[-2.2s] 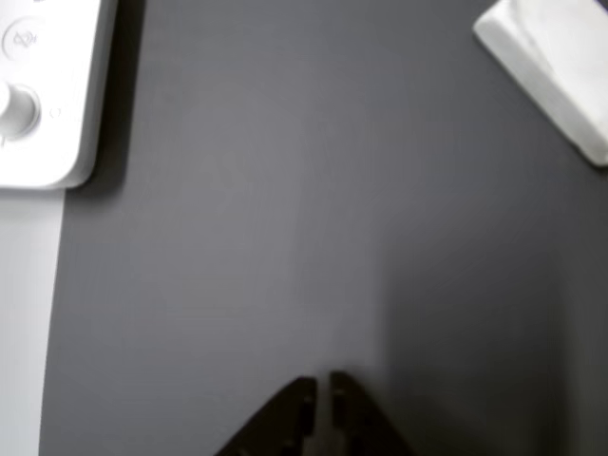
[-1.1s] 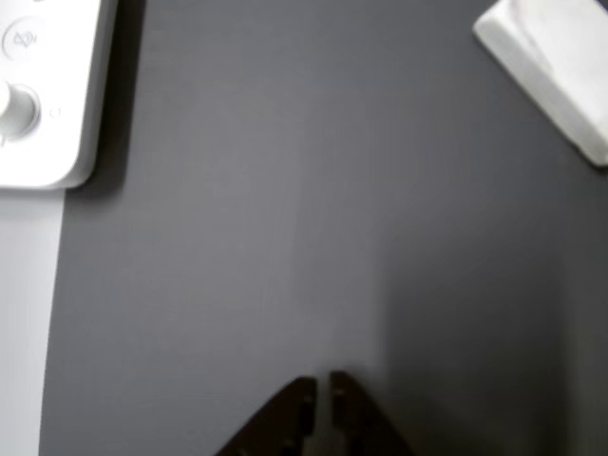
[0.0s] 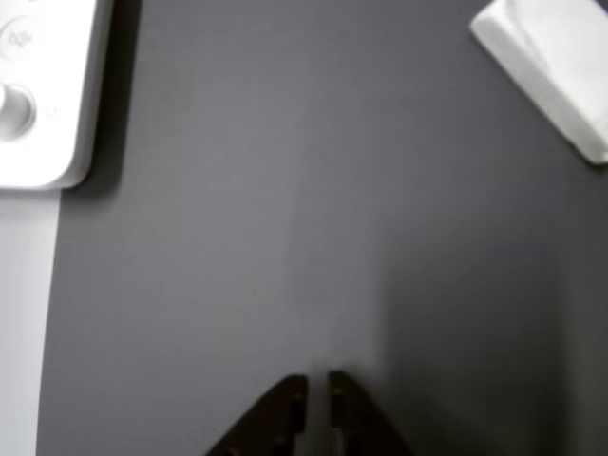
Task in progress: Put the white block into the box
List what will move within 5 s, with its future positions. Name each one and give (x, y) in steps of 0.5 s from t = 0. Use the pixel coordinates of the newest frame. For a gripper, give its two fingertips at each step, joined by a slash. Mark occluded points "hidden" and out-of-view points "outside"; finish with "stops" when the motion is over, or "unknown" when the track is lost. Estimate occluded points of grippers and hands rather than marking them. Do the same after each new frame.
white block: (564, 63) (570, 19) (452, 118) (334, 218) (296, 268) (311, 285) (335, 289) (335, 285) (322, 280) (315, 275) (310, 273)
black gripper: (300, 377)/(335, 372) (310, 379)/(337, 373) (310, 379)/(337, 374) (310, 380)/(337, 374) (310, 380)/(337, 375) (310, 381)/(337, 375) (310, 382)/(337, 375) (310, 382)/(337, 376) (310, 382)/(338, 377) (310, 381)/(338, 377) (233, 375)/(336, 374)

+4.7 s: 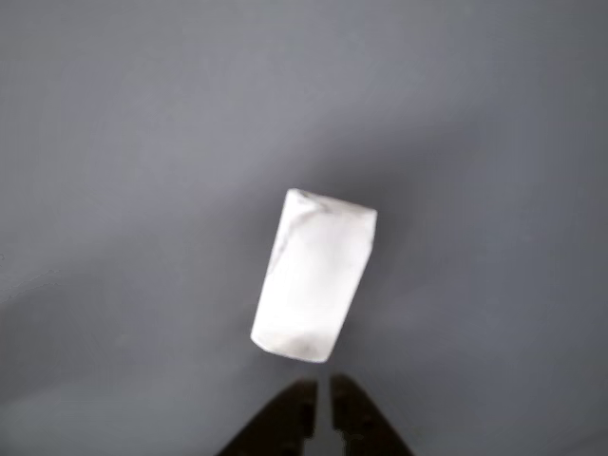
white block: (313, 274) (308, 273) (283, 289) (236, 317) (217, 321) (222, 318) (236, 320) (248, 332) (266, 359) (270, 358) (285, 354)
black gripper: (310, 381)/(337, 376) (181, 371)/(335, 373) (153, 375)/(337, 373) (124, 379)/(336, 372) (129, 378)/(336, 372) (146, 375)/(336, 372) (150, 374)/(336, 372) (161, 372)/(336, 372) (168, 372)/(337, 370) (195, 370)/(339, 371) (218, 370)/(346, 374)

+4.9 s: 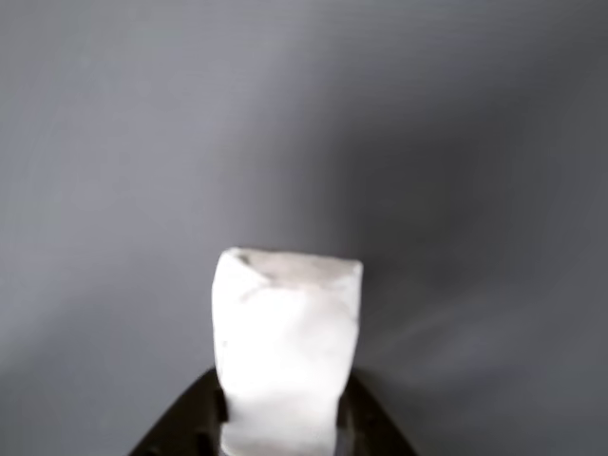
black gripper: (218, 370)/(346, 374) (218, 370)/(346, 375) (218, 370)/(346, 375) (218, 370)/(346, 375) (218, 370)/(346, 375) (218, 370)/(346, 375) (218, 370)/(346, 375) (218, 370)/(346, 375) (218, 370)/(346, 375) (218, 370)/(346, 375) (198, 370)/(339, 373)

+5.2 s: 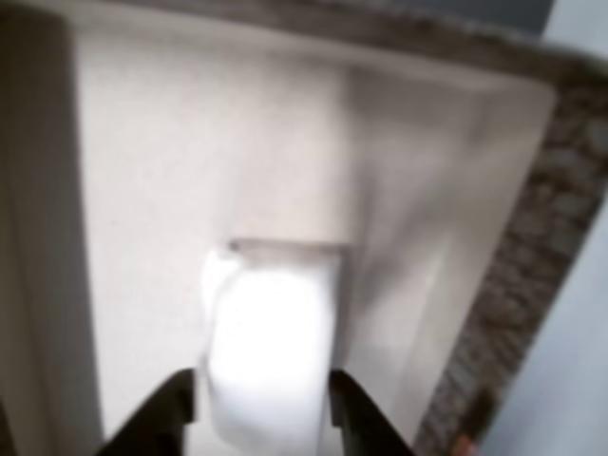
white block: (273, 349) (260, 346) (287, 283) (362, 289) (497, 344) hidden hidden hidden hidden hidden hidden
black gripper: (188, 370)/(336, 372) (112, 382)/(336, 372) (135, 377)/(337, 372) (178, 372)/(336, 372) (249, 371)/(336, 373) (308, 379)/(337, 374) stops

